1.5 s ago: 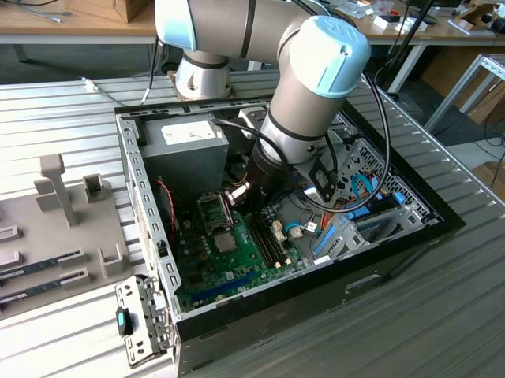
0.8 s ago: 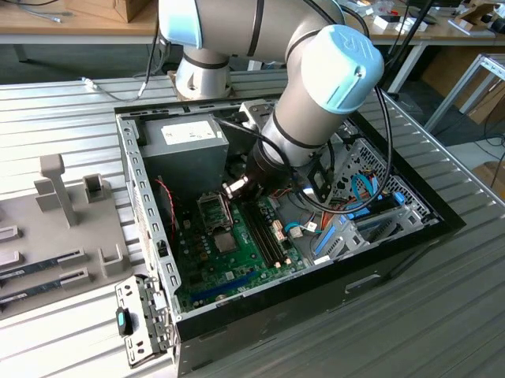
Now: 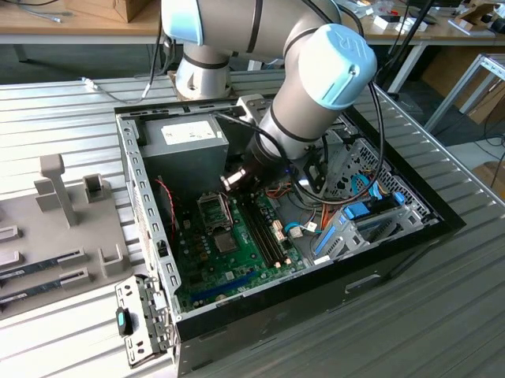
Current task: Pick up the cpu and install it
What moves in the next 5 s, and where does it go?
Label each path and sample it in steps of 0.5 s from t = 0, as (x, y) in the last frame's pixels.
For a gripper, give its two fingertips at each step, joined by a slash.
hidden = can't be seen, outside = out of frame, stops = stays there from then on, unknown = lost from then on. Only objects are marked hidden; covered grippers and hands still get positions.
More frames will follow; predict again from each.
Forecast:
gripper: (241, 198)/(240, 198) (237, 196)/(237, 196) (235, 194)/(235, 194) (234, 192)/(234, 192) (231, 190)/(231, 190) (230, 190)/(230, 190) (230, 192)/(229, 192) stops

